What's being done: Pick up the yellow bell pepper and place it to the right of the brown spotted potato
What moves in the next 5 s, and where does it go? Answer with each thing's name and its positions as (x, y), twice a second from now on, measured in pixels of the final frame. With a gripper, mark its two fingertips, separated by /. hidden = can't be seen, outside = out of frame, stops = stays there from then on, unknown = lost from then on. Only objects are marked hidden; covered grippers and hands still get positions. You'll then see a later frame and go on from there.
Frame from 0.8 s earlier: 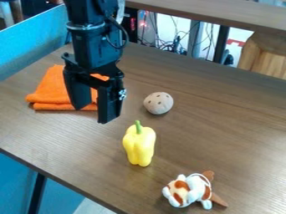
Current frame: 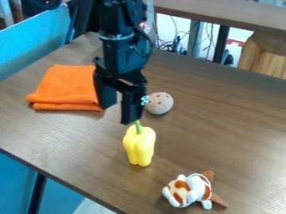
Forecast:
yellow bell pepper: (139, 145) (139, 145) (143, 146) (150, 130) (158, 114) (182, 108) (205, 109) (207, 111) stops
black robot gripper: (109, 107)/(129, 122) (129, 123)/(150, 141) (135, 128)/(151, 142) (146, 113)/(158, 122) (157, 97)/(164, 103) (181, 92)/(187, 95) (205, 93)/(210, 96) (206, 94)/(218, 103) (198, 93)/(217, 107) (172, 104)/(194, 123) (153, 117)/(177, 139)

